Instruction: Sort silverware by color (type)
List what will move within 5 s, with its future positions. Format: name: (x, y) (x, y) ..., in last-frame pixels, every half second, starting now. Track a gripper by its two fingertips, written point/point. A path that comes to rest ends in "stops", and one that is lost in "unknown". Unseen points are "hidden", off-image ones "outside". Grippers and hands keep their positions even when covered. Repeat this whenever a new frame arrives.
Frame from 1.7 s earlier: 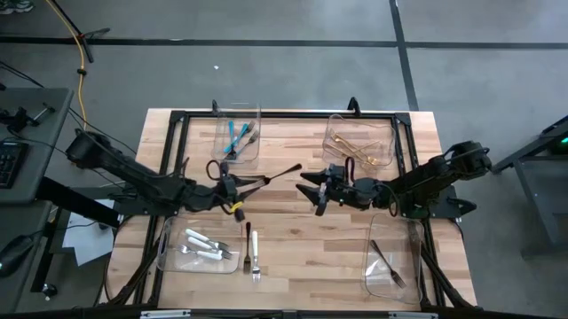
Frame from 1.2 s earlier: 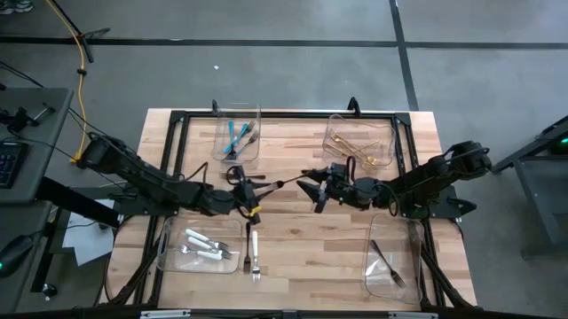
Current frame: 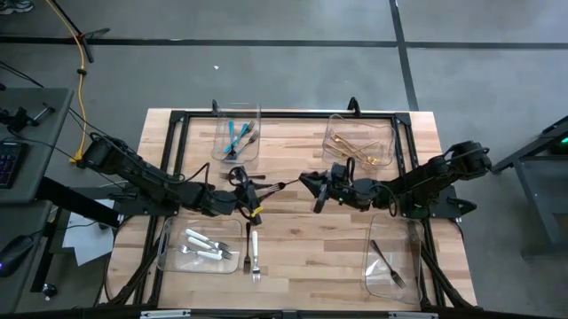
black fork: (290, 183) (293, 179) (296, 176) (305, 177) (298, 188) hidden hidden hidden (390, 268) (387, 270) (382, 271)
robot's left gripper: (272, 187)/(274, 191) (272, 187)/(274, 191) (269, 187)/(271, 194) (244, 180)/(247, 189) (240, 202)/(238, 212) (242, 195)/(241, 205) stops
robot's right gripper: (299, 176)/(300, 174) (300, 175)/(301, 173) (302, 174)/(302, 174) (308, 175)/(308, 175) (303, 185)/(303, 185) (301, 191)/(301, 191) (342, 233)/(342, 233) (380, 259)/(380, 259) (386, 264)/(386, 263) (388, 264)/(389, 262) (371, 272)/(373, 270)

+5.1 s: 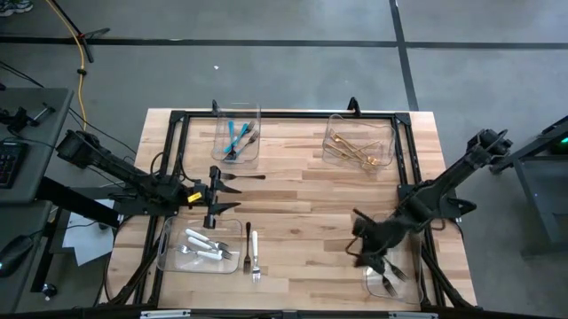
white-handled fork: (256, 255) (256, 255) (256, 255) (256, 255) (256, 255) (256, 255) (256, 255) (256, 255) (256, 253) (259, 248) (275, 236)
robot's right gripper: (355, 267)/(356, 264) (306, 206)/(307, 201) (284, 191)/(284, 187) (283, 196)/(283, 191) (278, 229)/(277, 225) (258, 247)/(256, 244) (252, 246)/(251, 246) (250, 248)/(250, 247) (252, 243)/(252, 243) (259, 236)/(259, 236) (276, 225)/(276, 225)

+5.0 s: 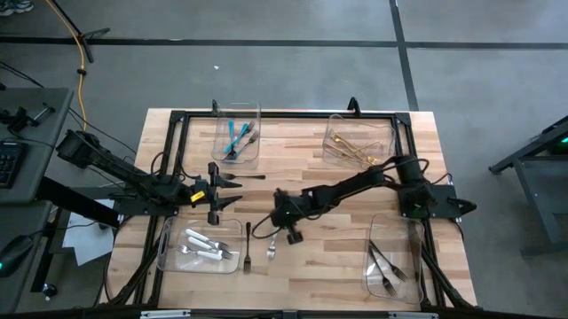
white-handled fork: (275, 236) (297, 223) stops
black fork: (248, 248) (248, 248) (248, 248) (248, 248) (248, 248) (248, 248) (248, 248) (254, 247) (265, 238) (281, 224) (289, 221)
robot's right gripper: (276, 225)/(276, 225) (295, 209)/(295, 209) (281, 217)/(281, 217) (257, 233)/(257, 233) (249, 235)/(249, 235) (244, 236)/(244, 236) (245, 232)/(245, 232) (250, 231)/(250, 231) (269, 221)/(269, 221) (285, 208)/(285, 208) (292, 207)/(292, 207)

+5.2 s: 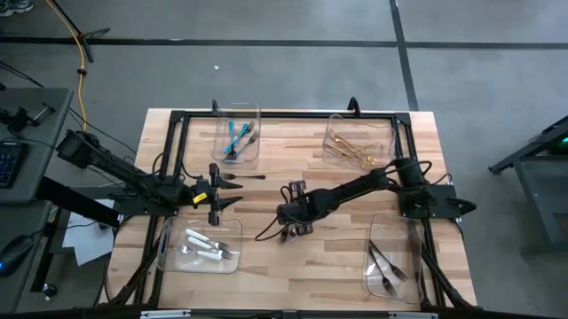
black fork: (290, 222) (290, 222) (290, 222) (290, 222) (290, 222) (290, 222) (290, 222) (290, 222) (289, 220) (288, 217) (282, 213)
robot's right gripper: (292, 207)/(292, 207) (305, 204)/(305, 204) (302, 202)/(302, 202) (299, 203)/(299, 203) (299, 203)/(299, 203) (296, 208)/(297, 206) (285, 224)/(284, 213) (282, 226)/(280, 214) (289, 227)/(286, 217) (286, 219)/(286, 209) (282, 219)/(284, 209)

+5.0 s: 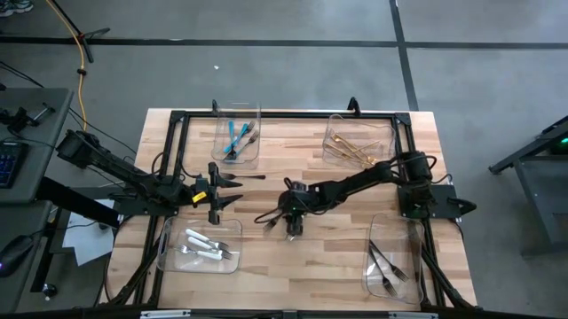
white-handled fork: (296, 217) (297, 221) (303, 225) (306, 227) stops
black fork: (282, 213) (283, 214) (282, 212) (284, 212) (287, 201) (275, 199) (276, 203) (277, 205) (277, 205) hidden hidden
robot's right gripper: (282, 219)/(284, 209) (283, 219)/(283, 210) (284, 216)/(284, 215) (283, 214)/(283, 213) (281, 202)/(281, 202) (290, 187)/(290, 187) (286, 192)/(286, 192) (276, 209)/(276, 208) (282, 212)/(277, 204) (282, 209)/(274, 204) (282, 210)/(278, 207)

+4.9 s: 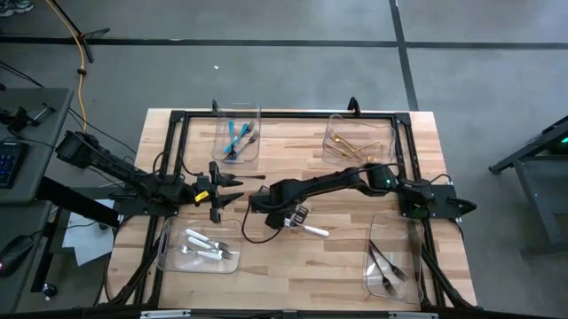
black fork: hidden hidden hidden hidden (299, 191) (304, 192) hidden (286, 186) stops
robot's right gripper: (282, 209)/(276, 206) (284, 212)/(282, 210) (285, 206)/(285, 206) (286, 206)/(286, 206) (293, 193)/(293, 193) (299, 195)/(299, 195) (299, 193)/(299, 193) (285, 182)/(285, 182) (285, 188)/(285, 188) stops

